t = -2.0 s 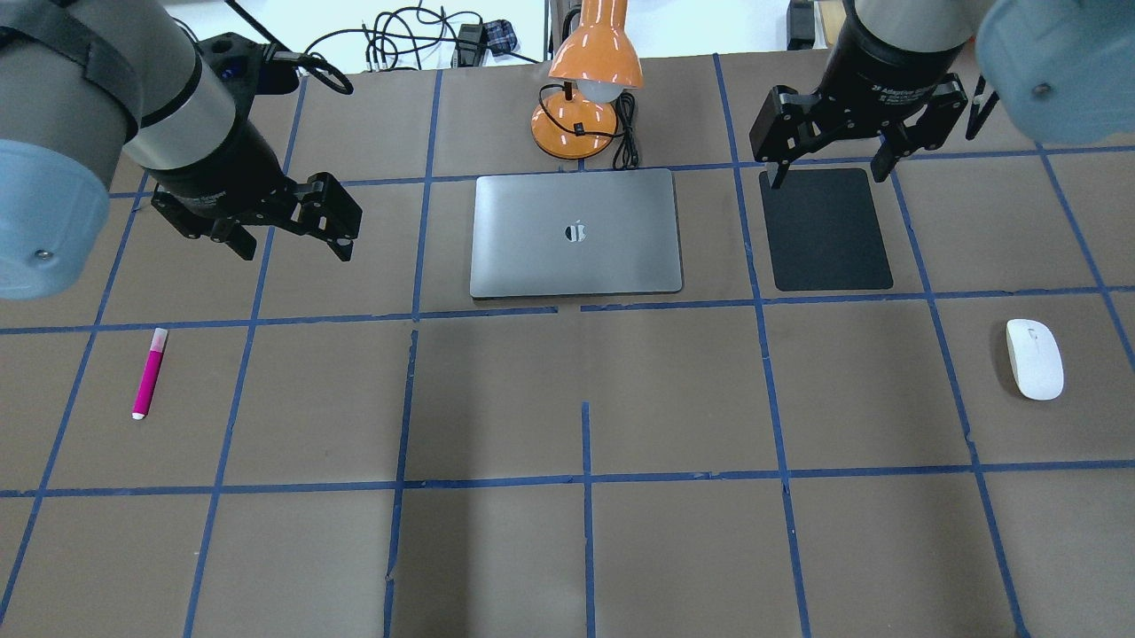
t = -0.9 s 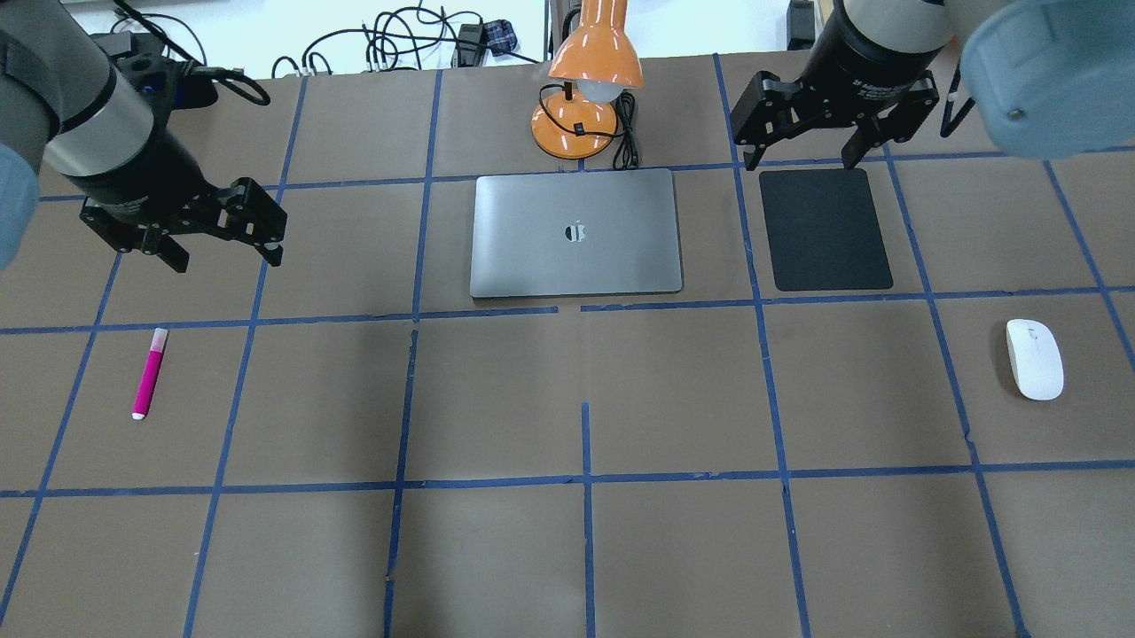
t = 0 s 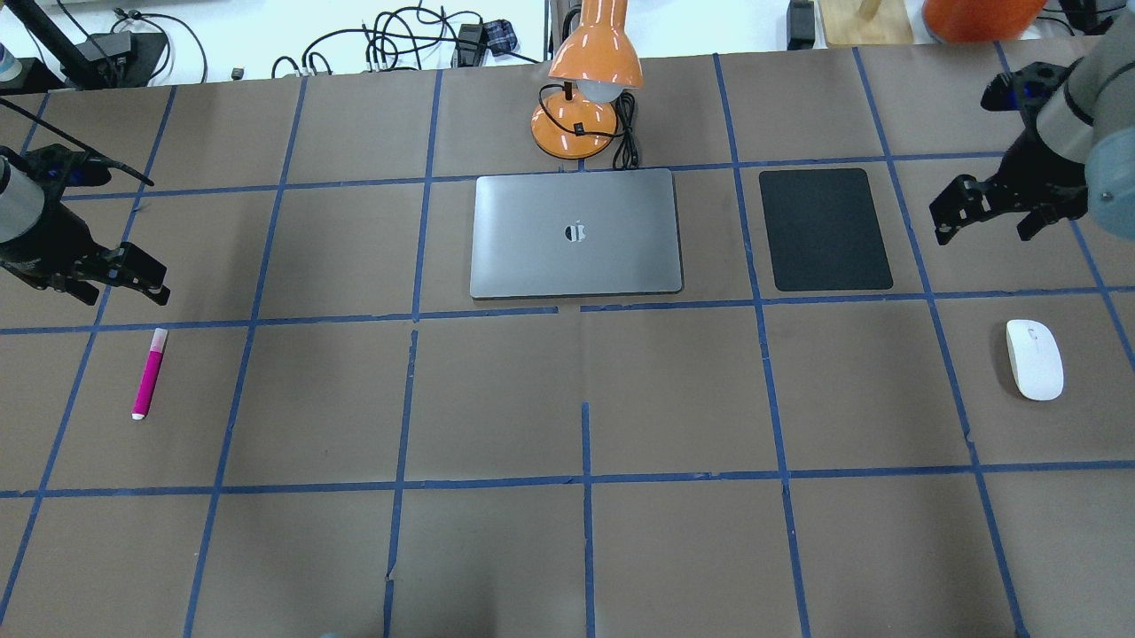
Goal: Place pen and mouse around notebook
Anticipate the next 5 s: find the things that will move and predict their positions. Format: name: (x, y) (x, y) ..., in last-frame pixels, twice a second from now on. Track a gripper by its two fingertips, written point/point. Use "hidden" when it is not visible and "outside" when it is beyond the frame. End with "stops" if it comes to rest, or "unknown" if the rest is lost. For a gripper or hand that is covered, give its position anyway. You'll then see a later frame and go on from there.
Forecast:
pink marker pen: (149, 372) (149, 372) (149, 372) (149, 372) (149, 372) (149, 372) (142, 367) (148, 334) (231, 308) (315, 283) (408, 273)
white computer mouse: (1034, 358) (1034, 358) (1034, 358) (1034, 358) (1034, 358) (1037, 350) (1002, 276) (849, 206) (837, 209) (825, 212) (818, 214)
robot's left gripper: (98, 299)/(164, 299) (84, 323)/(147, 326) (114, 350)/(171, 356) (133, 359)/(169, 363) (133, 364)/(161, 366) (142, 364)/(164, 365) (141, 357)/(151, 358) (151, 324)/(163, 325) (218, 275)/(230, 274) (292, 265)/(302, 260) (398, 264)/(406, 256)
robot's right gripper: (941, 237)/(1018, 234) (1001, 296)/(1072, 294) (1001, 339)/(1071, 337) (1002, 351)/(1071, 348) (996, 368)/(1064, 365) (1008, 364)/(1052, 362) (979, 287)/(1022, 283) (823, 213)/(861, 212) (800, 201)/(836, 198) (800, 220)/(838, 218) (792, 216)/(848, 213)

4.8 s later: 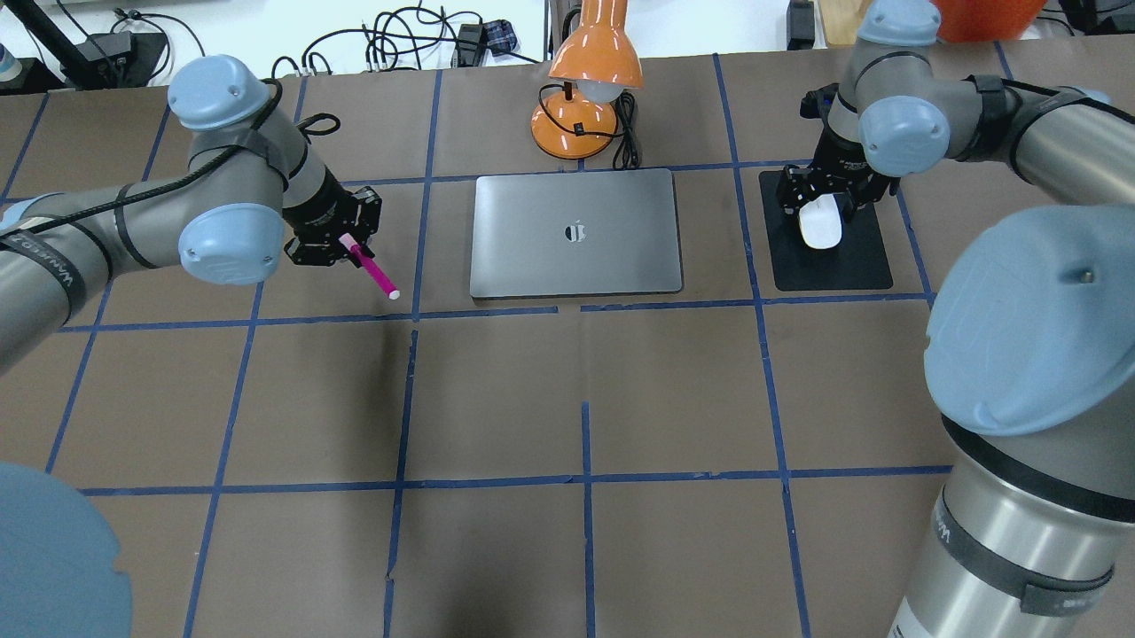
pink marker pen: (369, 266) (480, 286) (556, 314) (577, 336) (580, 356) stops
robot's left gripper: (359, 263)/(368, 256) (466, 281)/(473, 272) (545, 318)/(549, 307) (564, 340)/(568, 330) (566, 362)/(568, 351) (567, 366)/(569, 356) (565, 372)/(571, 346) (527, 352)/(562, 302) (445, 290)/(503, 260) (352, 254)/(422, 243) (258, 242)/(340, 241)
robot's right gripper: (794, 221)/(841, 219) (795, 188)/(856, 185) (757, 140)/(826, 132) (755, 124)/(841, 116) (763, 205)/(849, 195) stops

